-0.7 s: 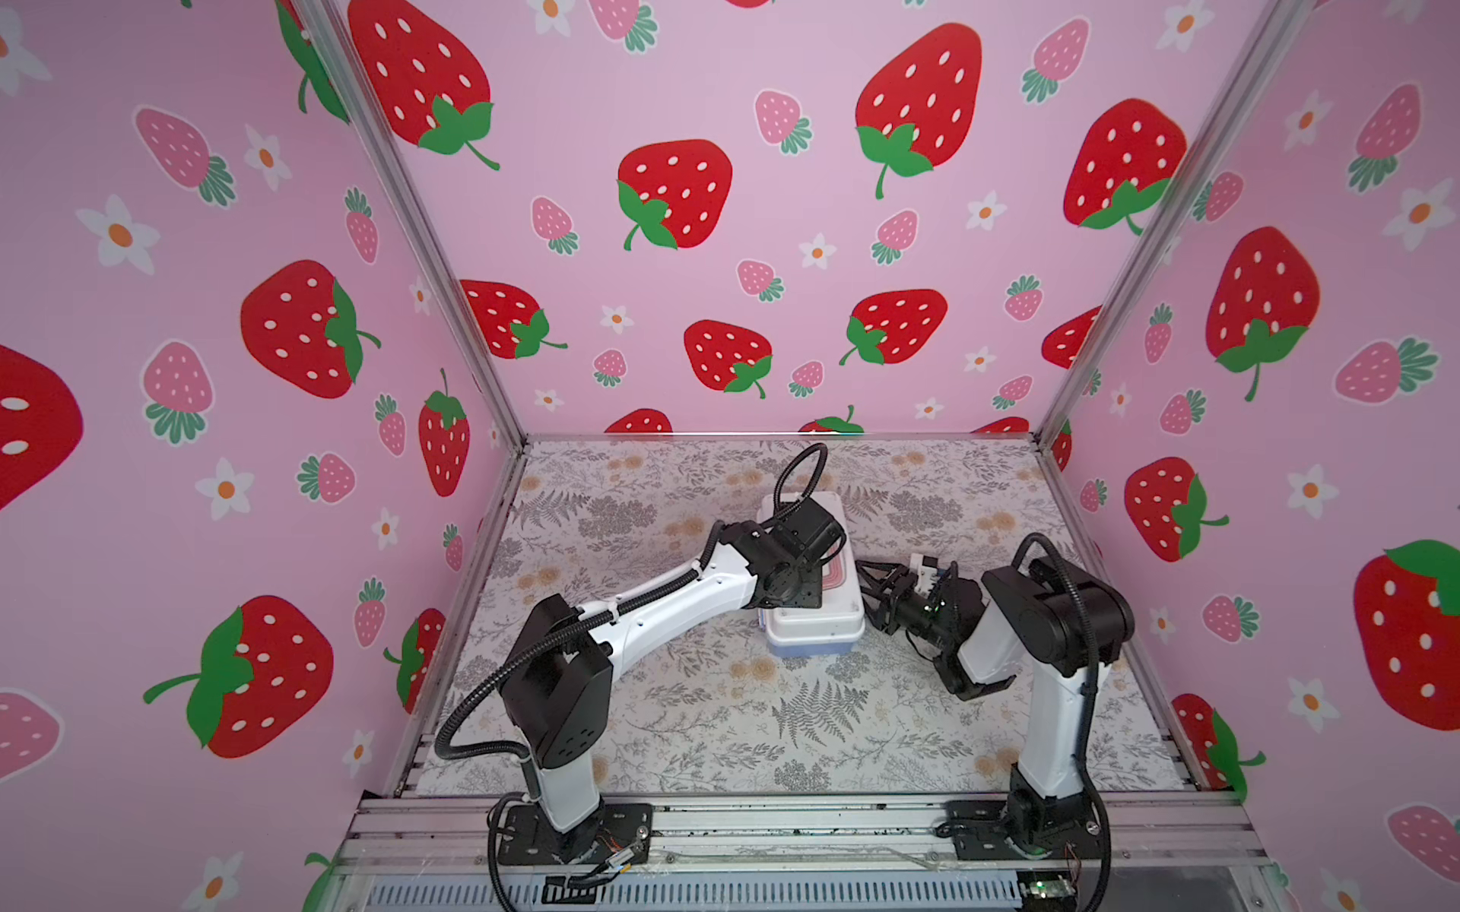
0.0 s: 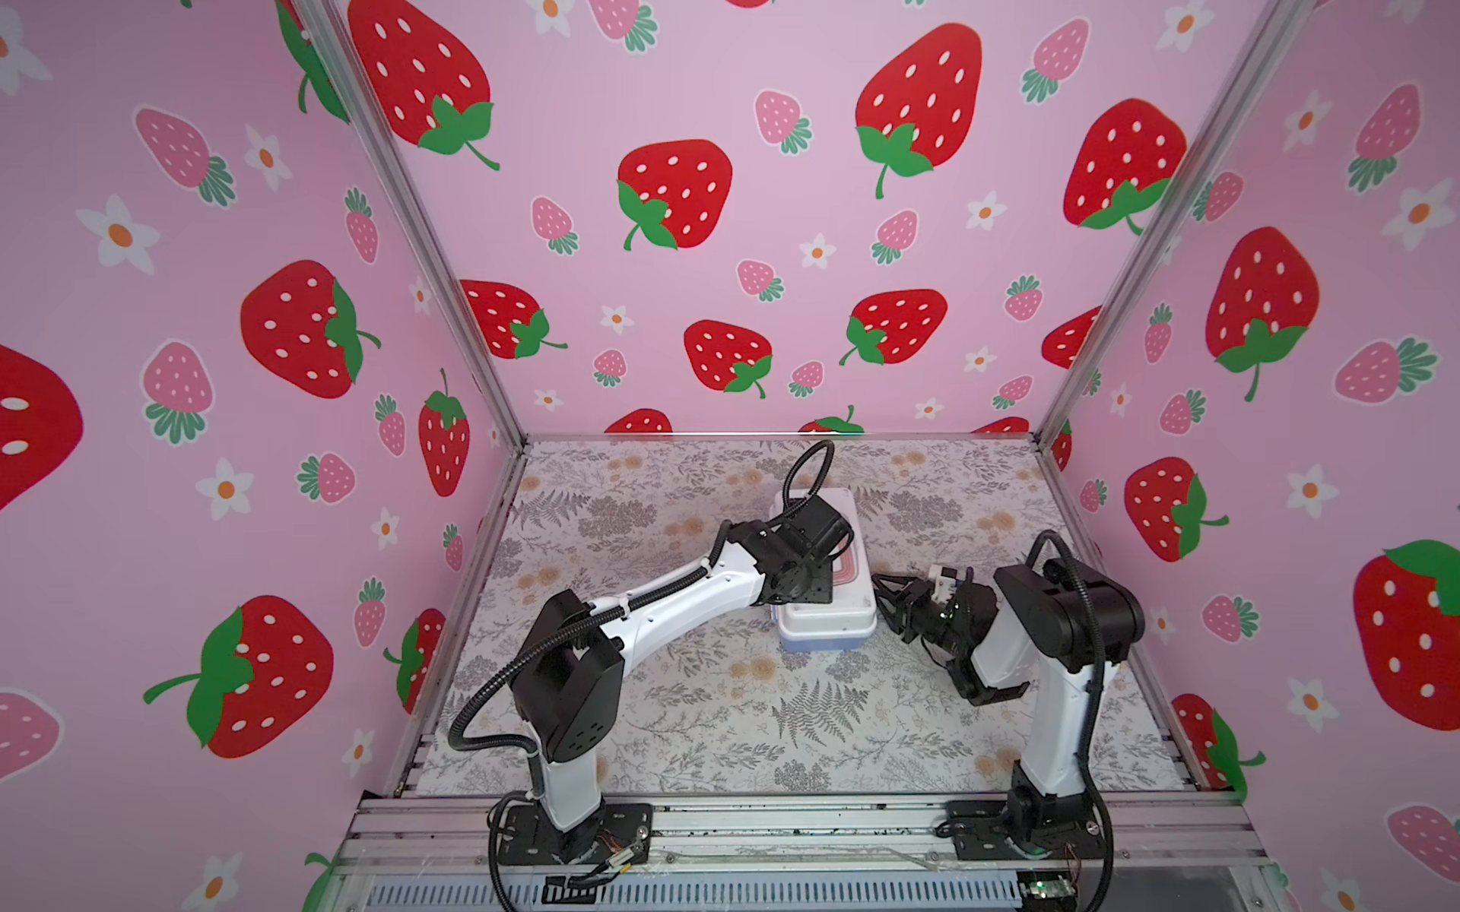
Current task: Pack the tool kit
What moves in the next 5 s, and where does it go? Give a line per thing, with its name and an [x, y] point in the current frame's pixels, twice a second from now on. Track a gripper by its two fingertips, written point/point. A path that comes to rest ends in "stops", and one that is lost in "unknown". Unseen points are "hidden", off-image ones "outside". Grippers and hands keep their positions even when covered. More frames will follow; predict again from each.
white and blue toolbox with pink handle: [824, 570] [825, 569] [827, 567] [830, 565] [819, 566] [792, 567] [739, 559] stops
robot's left gripper: [785, 586]/[822, 588] [789, 585]/[826, 586] [789, 585]/[827, 587] [795, 583]/[832, 585] [793, 579]/[831, 583] [746, 572]/[802, 570] [671, 539]/[730, 529] [586, 540]/[648, 517] [583, 552]/[647, 542] [588, 581]/[647, 578] [551, 602]/[608, 588]
robot's right gripper: [871, 579]/[870, 593] [871, 568]/[872, 578] [869, 566]/[870, 572] [868, 567]/[868, 568] [870, 569]/[871, 574] [834, 576]/[837, 583] [799, 581]/[805, 590] [938, 522]/[969, 537] [981, 563]/[1037, 576] stops

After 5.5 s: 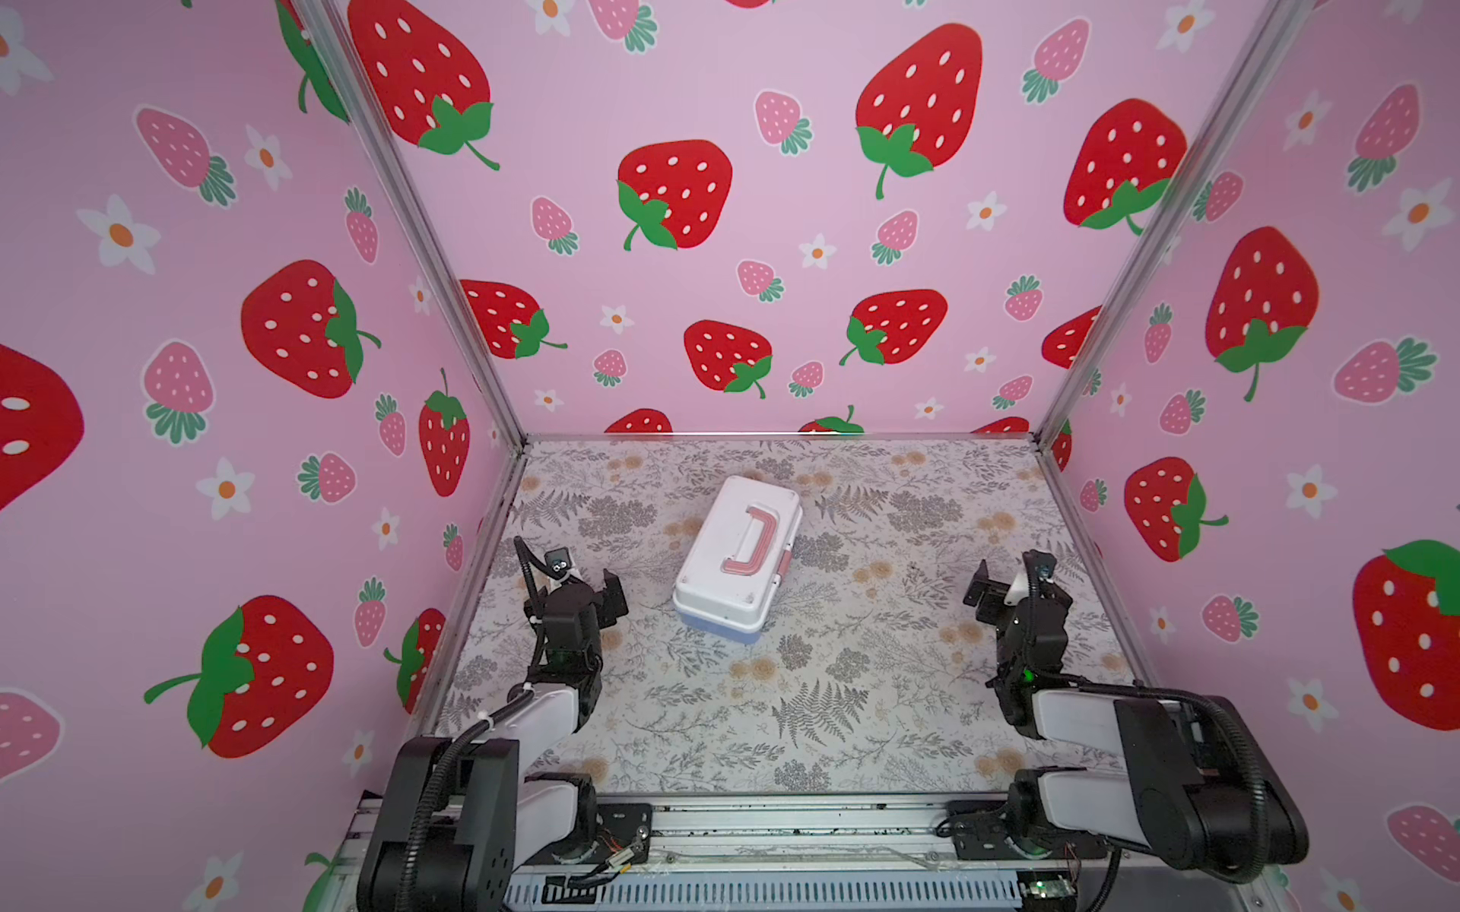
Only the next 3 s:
robot's left gripper: [545, 590]/[601, 574] [573, 574]/[625, 566] stops
robot's right gripper: [985, 561]/[1042, 578] [967, 540]/[1020, 550] [980, 543]/[1024, 558] [1011, 559]/[1060, 580] [981, 553]/[1029, 558] stops

